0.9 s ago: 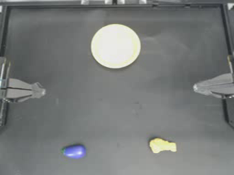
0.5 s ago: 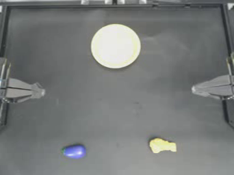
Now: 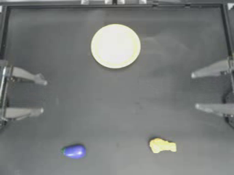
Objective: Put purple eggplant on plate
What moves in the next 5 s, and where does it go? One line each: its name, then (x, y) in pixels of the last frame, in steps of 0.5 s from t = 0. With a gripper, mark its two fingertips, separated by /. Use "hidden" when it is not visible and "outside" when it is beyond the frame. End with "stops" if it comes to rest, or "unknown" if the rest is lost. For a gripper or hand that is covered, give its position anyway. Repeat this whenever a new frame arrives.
purple eggplant: (74, 152) (74, 152) (74, 152) (74, 152) (74, 152) (74, 152) (74, 152) (74, 152) (75, 152) (86, 121) (96, 72)
left gripper: (47, 84)/(43, 110) (47, 87)/(44, 115) (60, 104)/(56, 130) (69, 119)/(67, 144) (74, 131)/(71, 154) (77, 139)/(74, 162) (78, 141)/(76, 162) (78, 144)/(76, 159) (79, 144)/(77, 159) (89, 115)/(89, 128) (97, 64)/(99, 76)

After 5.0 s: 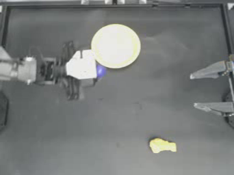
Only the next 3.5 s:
purple eggplant: (96, 72) hidden hidden (113, 44) (114, 44) (115, 45) (115, 44) (114, 43)
left gripper: (97, 66)/(99, 79) (106, 39)/(108, 51) (111, 39)/(112, 50) (115, 38)/(116, 49) (116, 37)/(117, 51) (117, 36)/(119, 53) (118, 34)/(119, 53) (117, 31)/(119, 50)
right gripper: (190, 77)/(194, 105) (191, 77)/(194, 105) (191, 77)/(194, 105) (191, 77)/(195, 105) (192, 76)/(196, 105) (193, 76)/(198, 105) (195, 76)/(199, 104) (195, 76)/(200, 104)

